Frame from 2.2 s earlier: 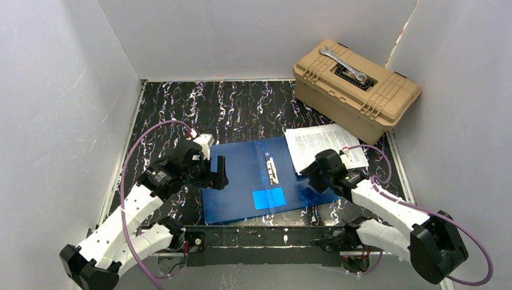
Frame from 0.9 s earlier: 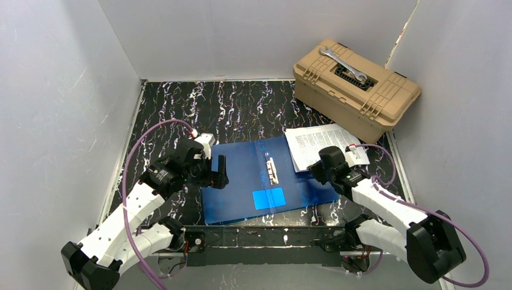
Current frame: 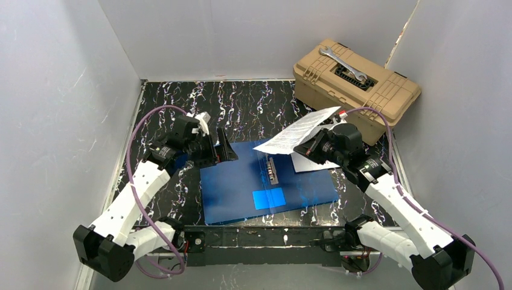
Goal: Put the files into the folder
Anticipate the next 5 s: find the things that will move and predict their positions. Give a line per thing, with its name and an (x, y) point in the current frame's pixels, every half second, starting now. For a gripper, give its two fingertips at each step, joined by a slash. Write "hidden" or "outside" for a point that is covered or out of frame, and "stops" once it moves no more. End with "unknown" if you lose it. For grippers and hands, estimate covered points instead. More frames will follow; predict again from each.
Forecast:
densely printed paper sheet: (296, 133) (271, 160) (283, 192) (291, 207) (291, 207) (288, 207) (282, 206) (277, 205) (276, 205) (280, 205) (300, 177)
robot's left gripper: (218, 163)/(237, 157) (224, 158)/(235, 143) (223, 160)/(233, 145) (223, 174)/(234, 160) (238, 189)/(253, 177) (243, 194)/(259, 183) (242, 200)/(258, 189) (243, 201)/(258, 190) (243, 201)/(258, 190) (241, 201)/(257, 190) (231, 195)/(246, 182)
robot's right gripper: (295, 148)/(295, 148) (285, 141)/(285, 141) (287, 147)/(287, 147) (303, 173)/(319, 175) (311, 200)/(331, 206) (303, 208)/(318, 217) (302, 210)/(308, 215) (296, 206)/(302, 212) (298, 207)/(298, 207) (301, 203)/(301, 203) (307, 173)/(307, 173)

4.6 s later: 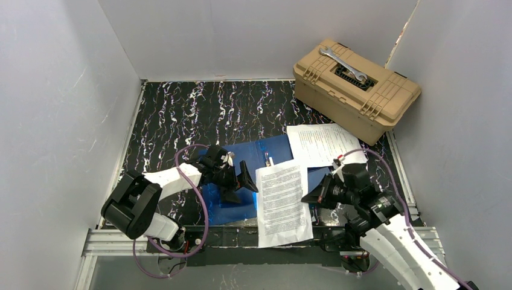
densely printed paper sheet: (283, 203) (304, 170) (298, 161) (294, 158) (298, 172) stops
robot's left gripper: (241, 201)/(257, 190) (228, 194)/(243, 180) (218, 190)/(234, 176) (216, 186)/(232, 173) (215, 187)/(231, 174) (214, 187)/(231, 174) stops
robot's right gripper: (302, 199)/(302, 199) (306, 169)/(306, 169) (295, 148)/(295, 148) (306, 153)/(306, 153) (314, 166)/(314, 166) (313, 160)/(313, 160) (313, 159)/(316, 160) (318, 158)/(318, 158) (312, 161)/(312, 161) stops

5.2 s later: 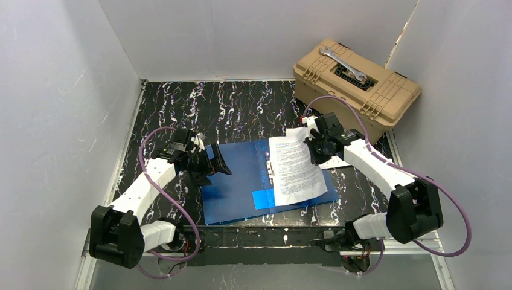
blue folder: (266, 176) (266, 176) (266, 176) (266, 176) (266, 176) (266, 176) (266, 176) (266, 176) (266, 176) (257, 177) (242, 175)
robot's right gripper: (311, 161)/(311, 161) (310, 161)/(310, 161) (312, 162)/(312, 162) (308, 165)/(308, 164) (306, 165)/(322, 154) (305, 160)/(324, 148) (281, 164)/(296, 158) (267, 164)/(279, 162) (265, 166)/(274, 165) (261, 165)/(263, 165) (246, 164)/(248, 164)

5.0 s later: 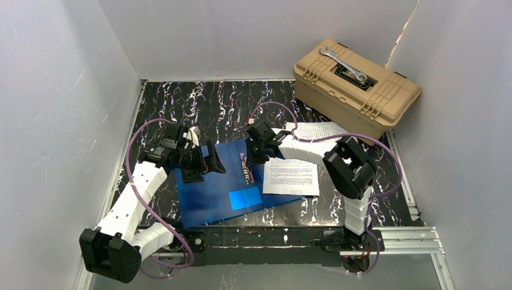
densely printed paper sheet: (291, 162) (289, 162) (289, 162) (289, 162) (289, 162) (288, 160) (286, 156) (289, 162) (287, 153) (281, 152) (272, 160)
robot's right gripper: (247, 164)/(249, 164) (242, 164)/(252, 162) (272, 137)/(290, 137) (303, 152)/(324, 156) (303, 171)/(321, 177) (300, 167)/(312, 171) (306, 169)/(307, 169) (311, 173)/(311, 173) (309, 159)/(309, 159) (304, 154)/(304, 154) (293, 161)/(293, 161)

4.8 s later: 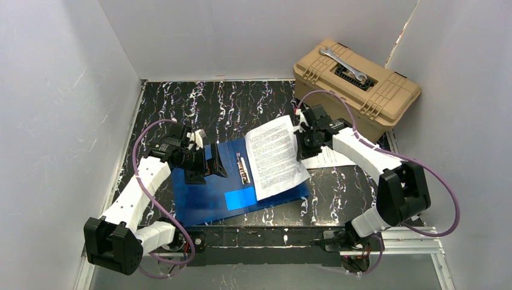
densely printed paper sheet: (275, 158) (267, 163) (265, 164) (267, 166) (269, 168) stops
robot's right gripper: (297, 159)/(297, 159) (289, 162)/(289, 162) (287, 163)/(287, 163) (291, 166)/(291, 166) (288, 167)/(293, 166) (297, 155)/(314, 153) (323, 158)/(343, 167) (324, 159)/(338, 174) (328, 155)/(338, 170) (336, 153)/(340, 160) (341, 155)/(341, 155)

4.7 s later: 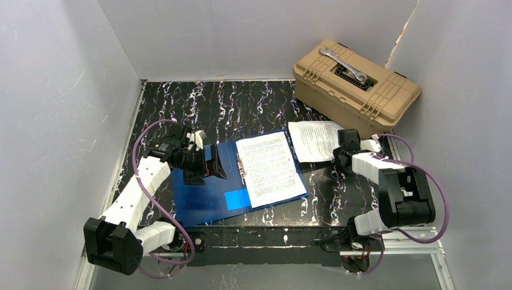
lightly printed paper sheet: (323, 142) (319, 143) (314, 145) (305, 144) (292, 146) (283, 158) (278, 163) (272, 164) (270, 166) stops
robot's right gripper: (339, 155)/(340, 157) (342, 158)/(342, 158) (340, 153)/(340, 153) (329, 141)/(329, 141) (308, 130)/(308, 130) (297, 140)/(297, 140) (291, 145)/(291, 145) (284, 148)/(284, 148) (281, 148)/(281, 148) (279, 149)/(287, 148) (282, 149)/(293, 147)

